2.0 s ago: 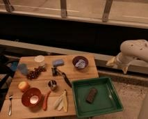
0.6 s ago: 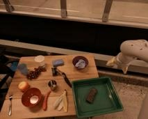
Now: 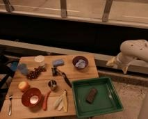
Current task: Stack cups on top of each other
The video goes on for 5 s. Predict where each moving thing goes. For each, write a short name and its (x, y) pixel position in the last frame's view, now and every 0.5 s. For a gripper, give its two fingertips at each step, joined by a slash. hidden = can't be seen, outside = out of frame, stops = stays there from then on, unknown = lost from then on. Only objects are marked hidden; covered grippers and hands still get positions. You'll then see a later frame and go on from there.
robot's right gripper: (110, 64)/(127, 71) (103, 64)/(120, 68) (90, 64)/(106, 66) (90, 64)/(106, 66) (84, 63)/(100, 63) (65, 64)/(81, 61) (62, 65)/(79, 62) (61, 63)/(76, 59) (47, 63)/(62, 56) (30, 67)/(44, 58) (28, 68)/(43, 58)

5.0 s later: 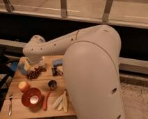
blue plastic cup: (23, 69) (23, 69) (23, 69) (23, 69) (23, 69) (23, 69) (23, 69) (23, 69) (23, 69) (22, 67) (20, 59)
robot's right gripper: (28, 68)/(43, 58) (25, 66)/(38, 56) (20, 65)/(32, 55) (19, 65)/(31, 55) (19, 64)/(32, 56) (17, 64)/(29, 55) (21, 65)/(32, 58) (22, 66)/(33, 60) (26, 65)/(31, 63) (28, 63)/(28, 63) (24, 55)/(24, 55)

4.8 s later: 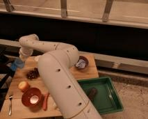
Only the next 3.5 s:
blue plastic cup: (20, 63) (21, 53) (30, 51) (34, 50) (40, 53) (42, 53) (41, 54) (40, 56)
robot's right gripper: (25, 59)/(25, 59) (26, 50)/(27, 49) (40, 47)/(41, 46) (40, 47)/(41, 47) (46, 50)/(47, 50) (47, 50)/(48, 49) (44, 52)/(49, 50) (39, 54)/(51, 51)

